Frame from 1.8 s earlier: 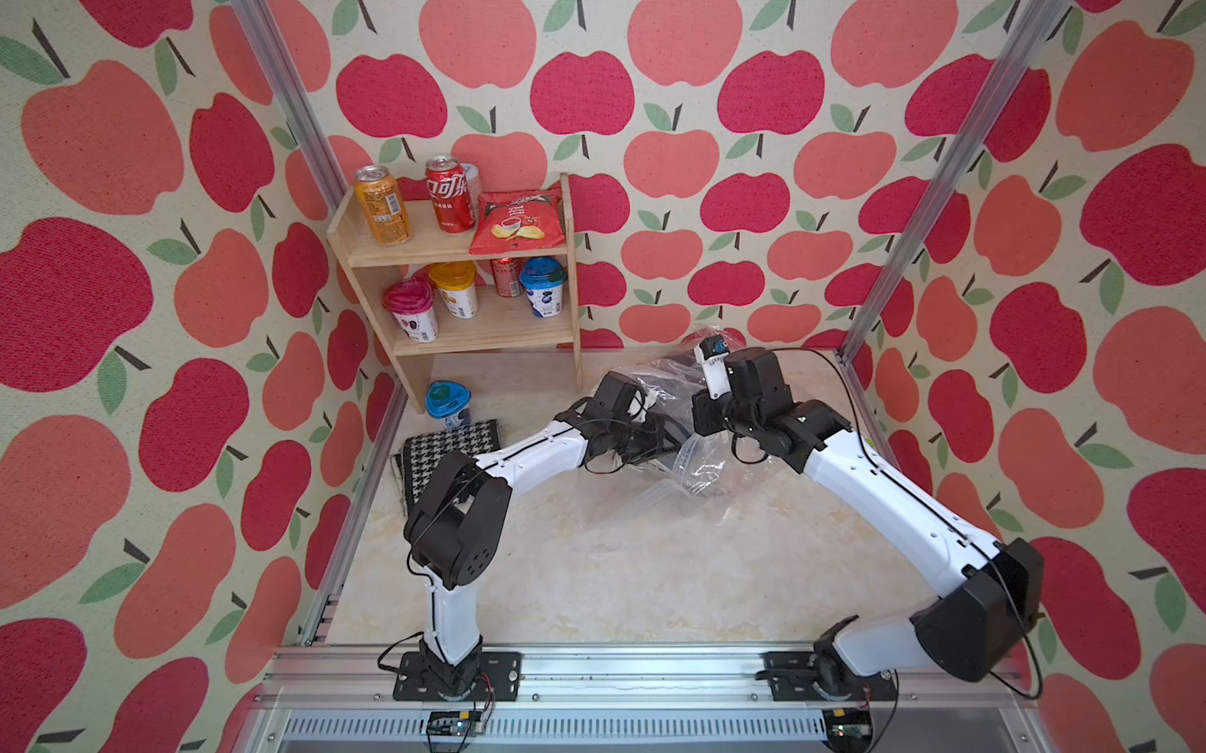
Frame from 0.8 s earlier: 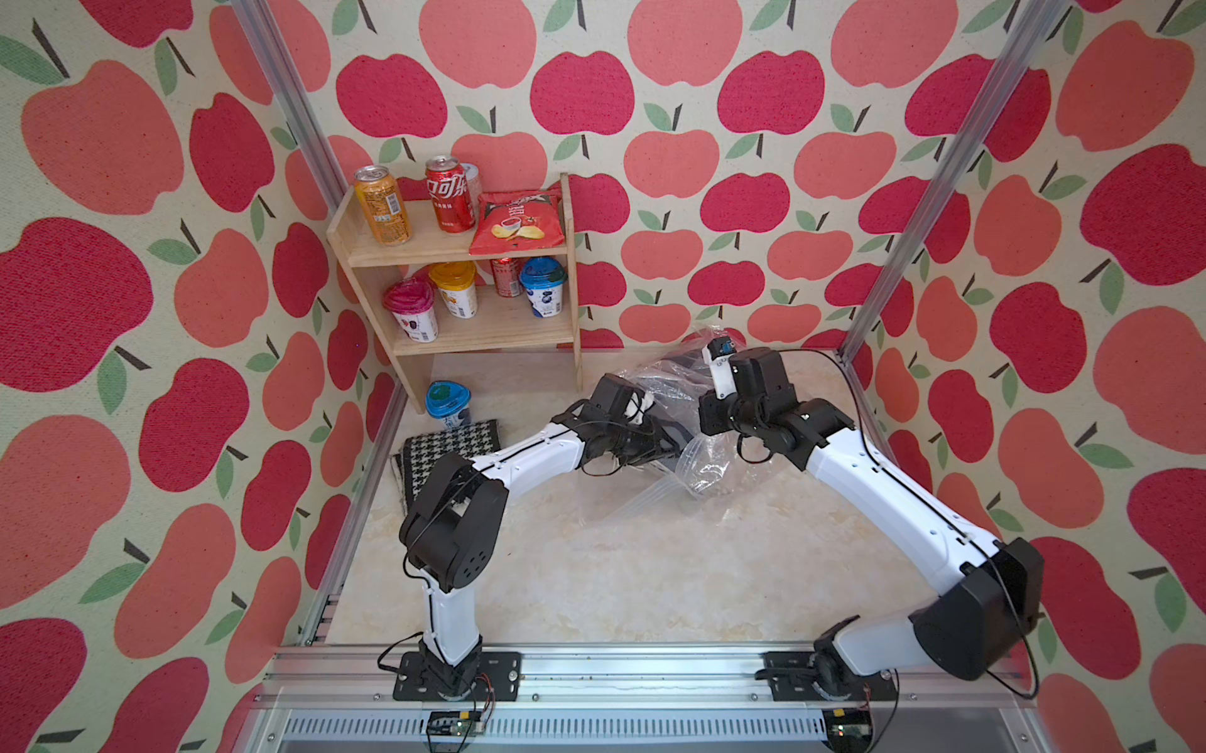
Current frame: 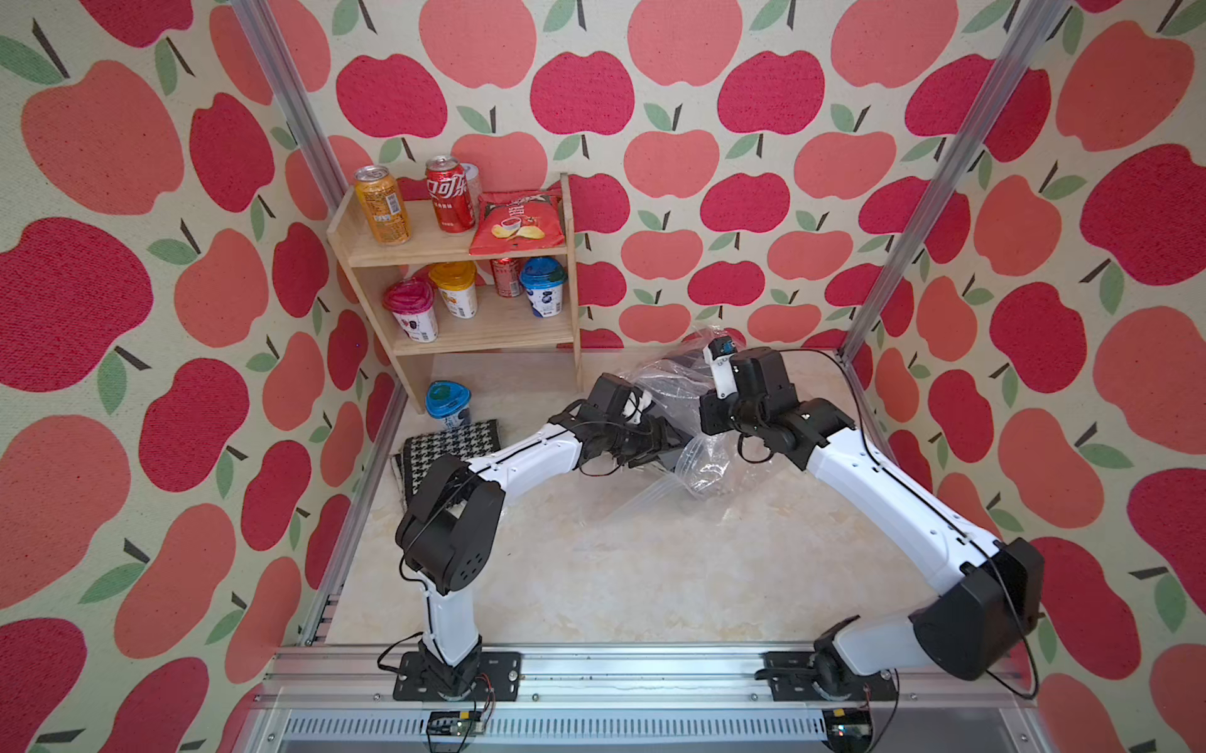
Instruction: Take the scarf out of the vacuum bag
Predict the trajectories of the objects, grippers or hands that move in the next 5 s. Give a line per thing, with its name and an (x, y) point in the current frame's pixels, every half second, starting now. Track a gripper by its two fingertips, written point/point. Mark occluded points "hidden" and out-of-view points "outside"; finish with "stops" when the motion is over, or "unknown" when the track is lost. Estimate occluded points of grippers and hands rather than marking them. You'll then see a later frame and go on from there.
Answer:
robot's left gripper: (663, 454)/(685, 444) (662, 462)/(689, 449) (671, 466)/(695, 454) (683, 456)/(685, 455) (678, 442)/(680, 441) (668, 436)/(670, 435) (663, 438)/(667, 435) (660, 440)/(668, 435) (663, 451)/(681, 441) (682, 484)/(703, 474) (663, 486)/(691, 472)

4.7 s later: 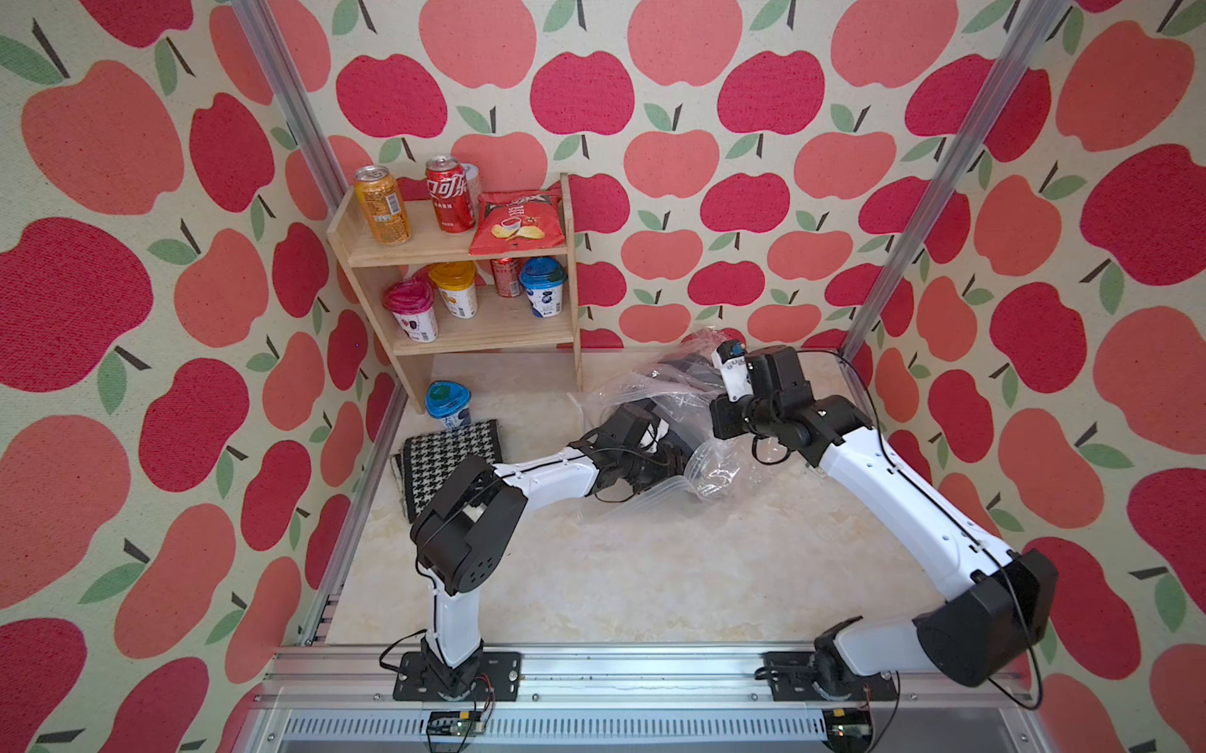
robot's left gripper: (680, 484)/(701, 474) (660, 478)/(690, 461) (636, 475)/(660, 449) (622, 468)/(643, 439) (645, 476)/(664, 447) (658, 473)/(673, 442) (664, 472)/(679, 442) (672, 469)/(682, 446) (677, 482)/(692, 449) (688, 482)/(702, 448) (692, 482)/(706, 449)
robot's right gripper: (711, 408)/(712, 407) (711, 408)/(712, 407) (711, 408)/(712, 408) (715, 440)/(716, 440) (709, 445)/(709, 445) (706, 441)/(707, 440) (707, 434)/(708, 434) stops

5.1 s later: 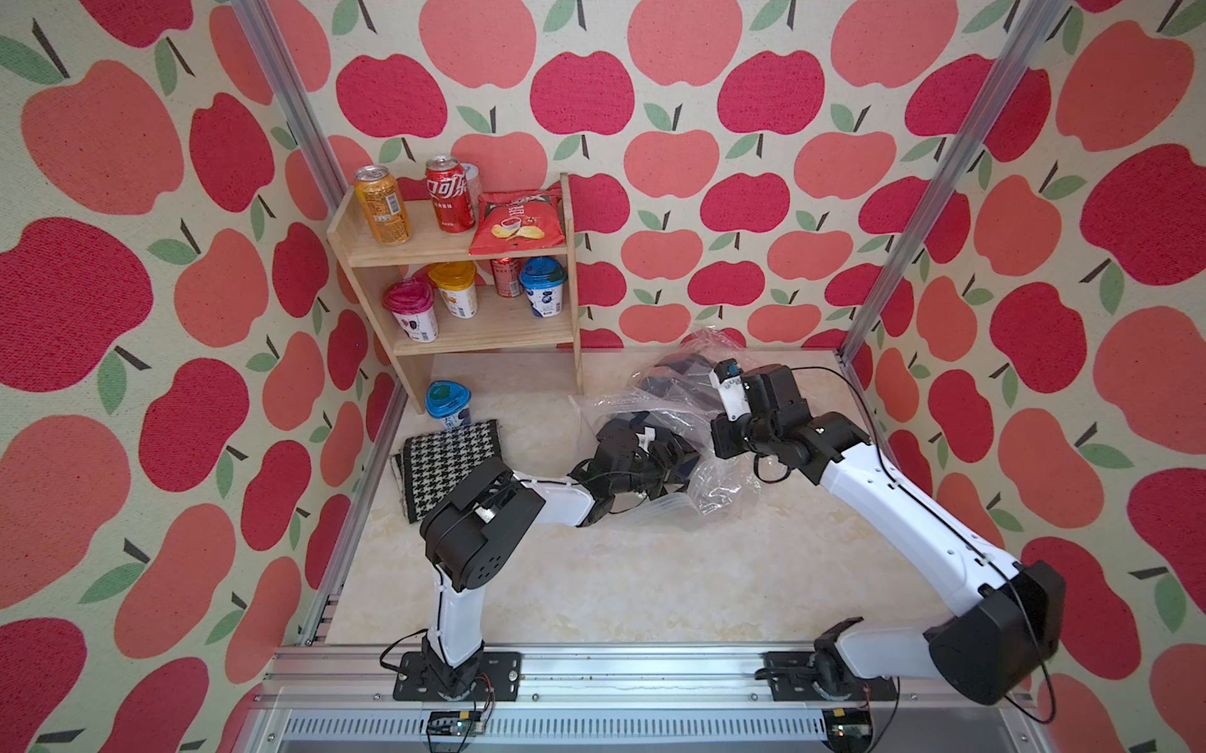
robot's left gripper: (692, 483)/(707, 449) (693, 484)/(709, 450) (684, 470)/(696, 440) (682, 459)/(688, 440) (684, 448)/(684, 446) (674, 442)/(675, 440) (666, 442)/(667, 439) (651, 435)/(652, 432) (647, 433)/(650, 425) (655, 449)/(658, 439) (636, 466)/(648, 432)
robot's right gripper: (712, 427)/(713, 426) (712, 427)/(713, 426) (712, 426)/(713, 426) (712, 426)/(712, 426) (711, 426)/(712, 426) (716, 444)/(717, 443) (715, 442)/(716, 442) (688, 417)/(689, 417) stops

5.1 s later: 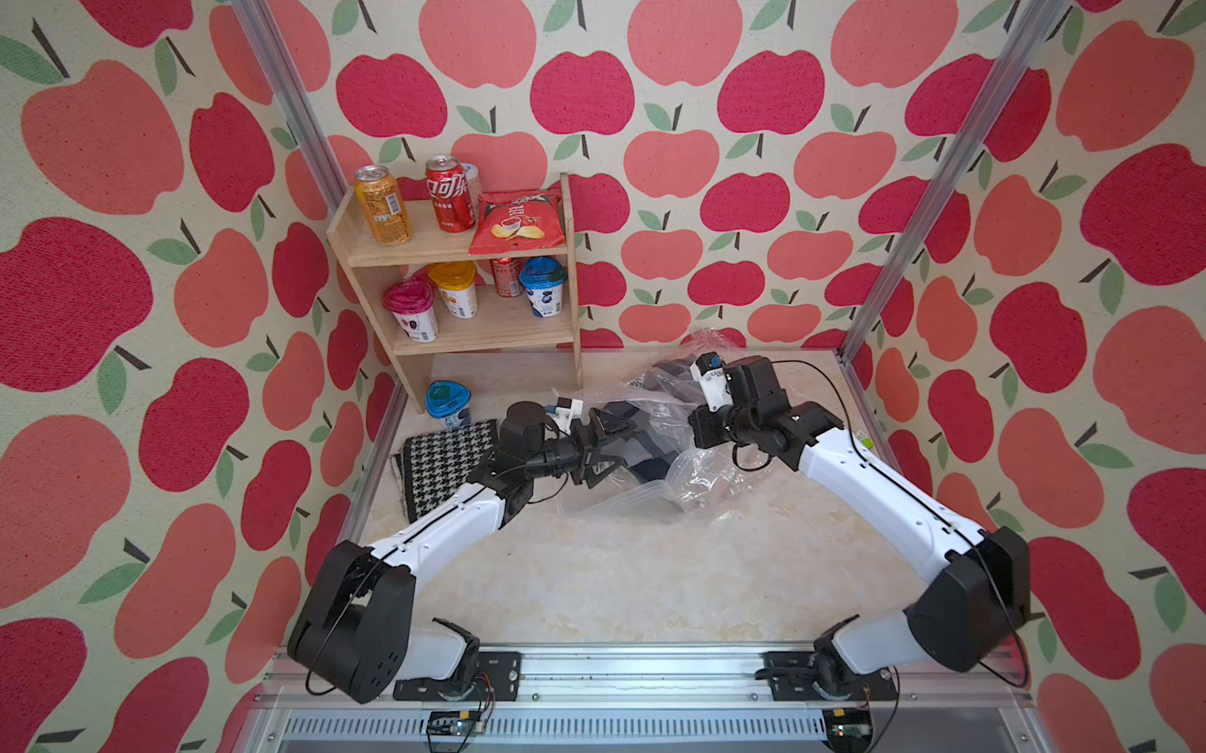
clear plastic vacuum bag: (673, 431) (665, 439) (663, 441) (661, 441) (659, 441) (655, 442) (654, 441) (652, 435) (652, 435) (650, 436) (642, 439)
grey and navy plaid scarf: (635, 442) (631, 448) (627, 450) (626, 450) (623, 448) (621, 448) (619, 444) (616, 433) (614, 444) (607, 456) (583, 462)
grey and black block scarf: (663, 405) (654, 410) (648, 412) (646, 412) (644, 413) (640, 414) (639, 414) hidden hidden hidden (634, 450)
robot's left gripper: (622, 460)/(634, 426) (601, 477)/(618, 444) (604, 486)/(620, 455) (593, 463)/(608, 433) (590, 458)/(605, 430) (591, 454)/(601, 432) (594, 435)/(596, 432) (605, 417)/(606, 416) (596, 443)/(597, 442) (600, 459)/(602, 458) (545, 454)/(546, 453)
robot's right gripper: (690, 420)/(691, 420) (653, 442)/(656, 440) (642, 445)/(643, 444) (639, 449)/(641, 448) (635, 449)/(637, 448) (624, 459)/(625, 458) (622, 455)/(623, 454) (620, 434)/(621, 434) (628, 421)/(629, 420) stops

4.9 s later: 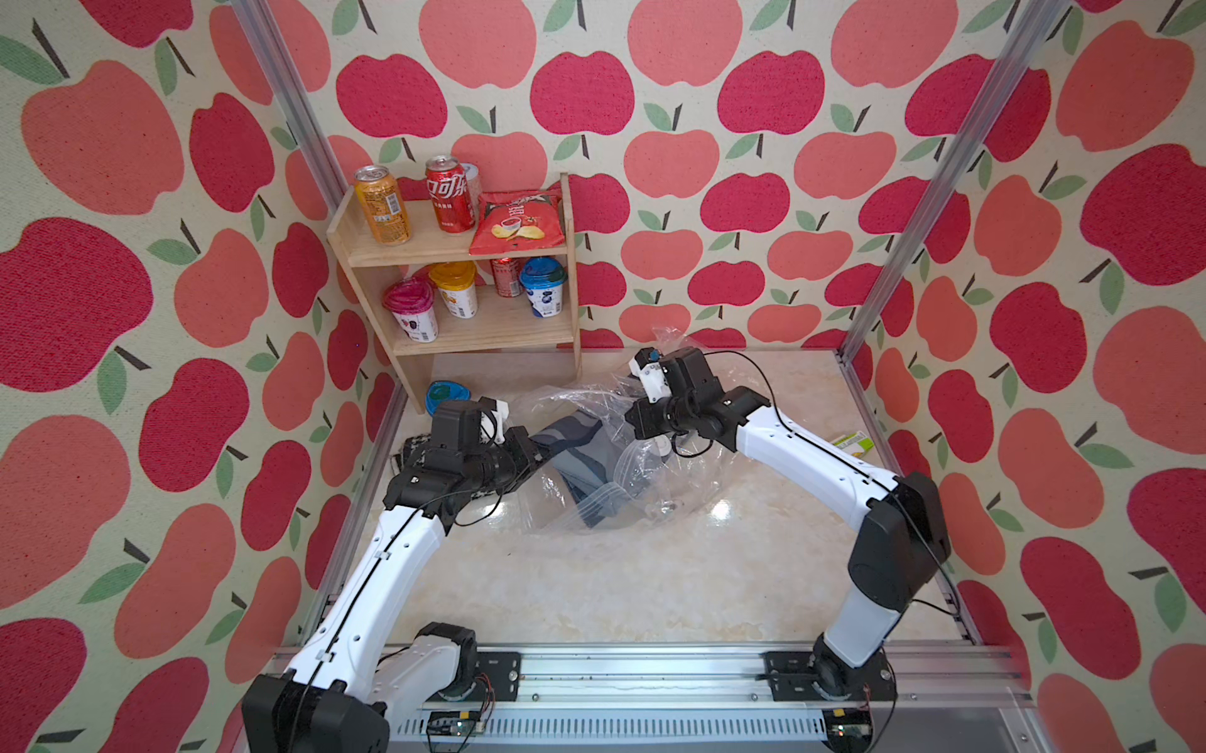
grey and navy plaid scarf: (588, 463) (563, 459) (541, 463) (514, 470) (500, 471) (480, 473) (454, 478) (428, 482) stops
grey and black block scarf: (635, 448) (631, 457) (626, 463) (618, 463) (613, 462) (610, 459) (608, 457) (607, 454) (601, 456) stops
robot's left gripper: (553, 452)/(554, 451) (513, 428)/(514, 427) (479, 431)/(480, 429) (456, 437)/(458, 436) (434, 445)/(435, 443) (414, 448)/(415, 447) (387, 450)/(389, 448) (372, 454)/(374, 453) (371, 456)/(406, 422) (462, 456)/(496, 433) (545, 513)/(569, 487)
robot's right gripper: (626, 417)/(627, 417) (623, 420)/(624, 420) (618, 426)/(619, 426) (618, 424)/(619, 424) (651, 411)/(651, 411) (663, 407)/(664, 407) (667, 410)/(667, 410) (669, 410)/(670, 410) (648, 413)/(649, 413) (630, 430)/(631, 430) (619, 451)/(619, 451)

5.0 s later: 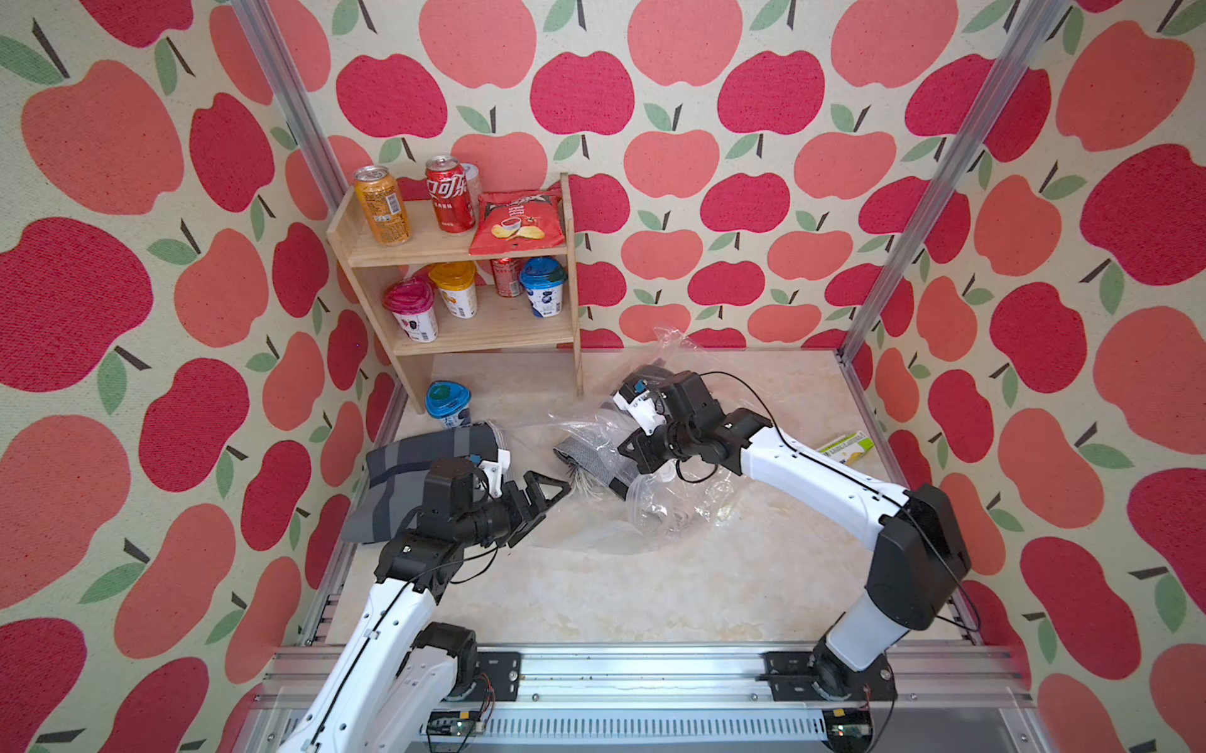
robot's left gripper: (545, 513)/(569, 487) (571, 512)/(595, 482) (569, 485)/(592, 453) (568, 481)/(586, 454) (591, 482)/(607, 458) (614, 489)/(628, 471) (624, 480)/(626, 477) (620, 463)/(621, 461) (620, 459)/(622, 456) (615, 499)/(637, 469) (626, 514)/(643, 483)
robot's right gripper: (619, 451)/(619, 451) (625, 458)/(626, 458) (628, 457)/(628, 457) (618, 463)/(619, 462) (628, 467)/(629, 467) (643, 479)/(644, 478) (647, 479)/(648, 479) (652, 474)/(652, 474) (645, 465)/(646, 464) (652, 467)/(653, 467) (657, 477)/(658, 477)

